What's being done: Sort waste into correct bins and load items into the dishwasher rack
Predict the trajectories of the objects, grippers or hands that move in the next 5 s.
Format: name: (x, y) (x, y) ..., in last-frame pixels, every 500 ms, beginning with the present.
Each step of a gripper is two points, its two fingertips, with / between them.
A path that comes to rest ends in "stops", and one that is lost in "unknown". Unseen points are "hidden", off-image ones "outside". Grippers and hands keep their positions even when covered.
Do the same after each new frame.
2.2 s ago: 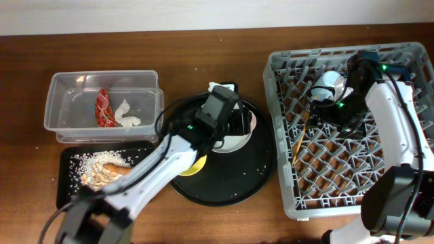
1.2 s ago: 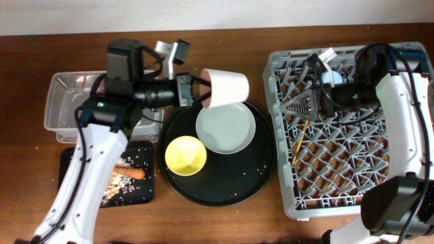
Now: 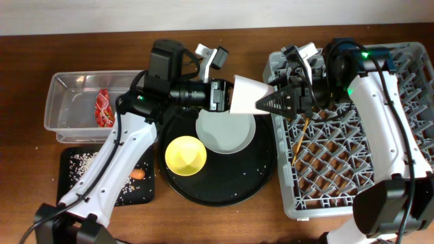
pink cup: (252, 96) (279, 94) (307, 92) (297, 98) (295, 103) (294, 105) (294, 105) (294, 105) (294, 105) hidden hidden
yellow bowl: (186, 155) (186, 155) (186, 155) (186, 155) (186, 155) (186, 155) (186, 155) (186, 155) (185, 163) (230, 150) (320, 136)
robot's left gripper: (244, 94)/(251, 96) (191, 84)/(201, 81) (194, 103)/(205, 101) (192, 106)/(204, 104) (173, 119)/(186, 118) (84, 116)/(98, 108) (69, 137)/(84, 125) (74, 143)/(89, 131) (75, 143)/(89, 132) (67, 150)/(98, 125) (67, 150)/(98, 125)
robot's right gripper: (255, 105)/(253, 97) (287, 92)/(293, 89) (301, 94)/(317, 95) (292, 98)/(307, 98) (284, 102)/(310, 103) (199, 148)/(222, 136) (191, 163)/(209, 152) (197, 157)/(207, 152) (203, 158)/(207, 156) (216, 147)/(216, 147) (333, 134)/(333, 134)

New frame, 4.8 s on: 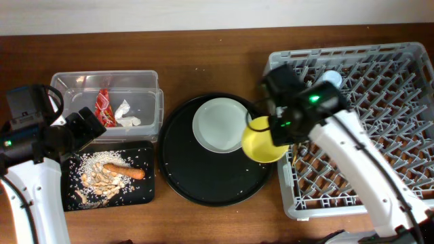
yellow bowl: (264, 140) (405, 129) (399, 143) (399, 152) (392, 150) hidden (372, 139) stops
robot's right gripper: (287, 134)/(287, 134) (431, 138)/(431, 138) (426, 146)/(426, 146) (425, 140)/(425, 140) (413, 129)/(413, 129) (344, 132)/(370, 110) (241, 104)/(257, 100) (241, 119)/(254, 117) (239, 126)/(250, 124) (244, 117)/(255, 115) (250, 125)/(258, 123)

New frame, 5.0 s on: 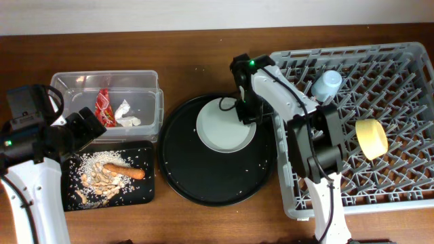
pale grey plate: (226, 125) (256, 109) (317, 117) (350, 131) (338, 127) stops
robot's right gripper: (250, 125)/(258, 123) (261, 114)/(261, 114) (359, 85)/(359, 85) (376, 125)/(377, 125) (347, 119)/(373, 110) (276, 100)/(310, 98) (277, 97)/(313, 95) (356, 192)/(409, 175) (316, 141)/(354, 138) (309, 146)/(342, 147) (308, 147)/(341, 148)

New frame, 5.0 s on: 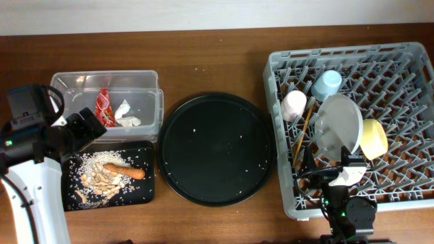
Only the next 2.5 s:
robot's left gripper: (67, 151)/(99, 126) (73, 180)/(107, 155) (110, 150)/(142, 144) (118, 154)/(154, 155) stops

